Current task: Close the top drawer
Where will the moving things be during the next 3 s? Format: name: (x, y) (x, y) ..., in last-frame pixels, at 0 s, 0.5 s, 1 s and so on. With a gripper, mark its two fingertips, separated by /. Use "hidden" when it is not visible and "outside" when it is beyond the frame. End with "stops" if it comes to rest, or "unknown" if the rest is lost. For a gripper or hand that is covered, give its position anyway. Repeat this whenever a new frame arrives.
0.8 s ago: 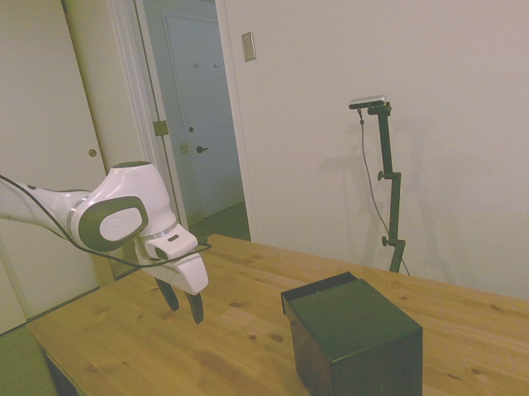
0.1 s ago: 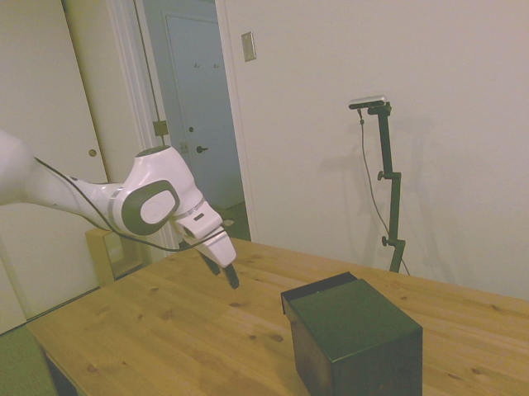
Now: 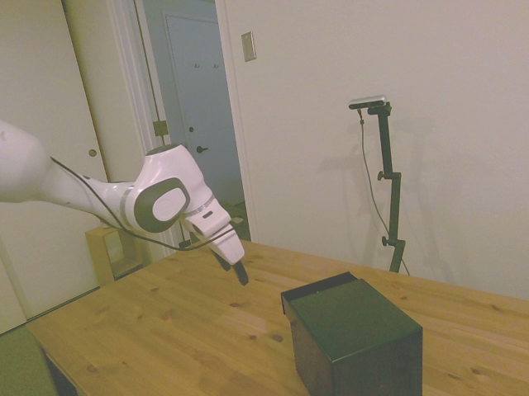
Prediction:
gripper: (243, 280)/(228, 267) (287, 271)/(272, 255) (301, 275)/(287, 257) (302, 276)/(291, 261) (306, 278)/(302, 271) (313, 283)/(313, 282) (321, 287)/(321, 287)

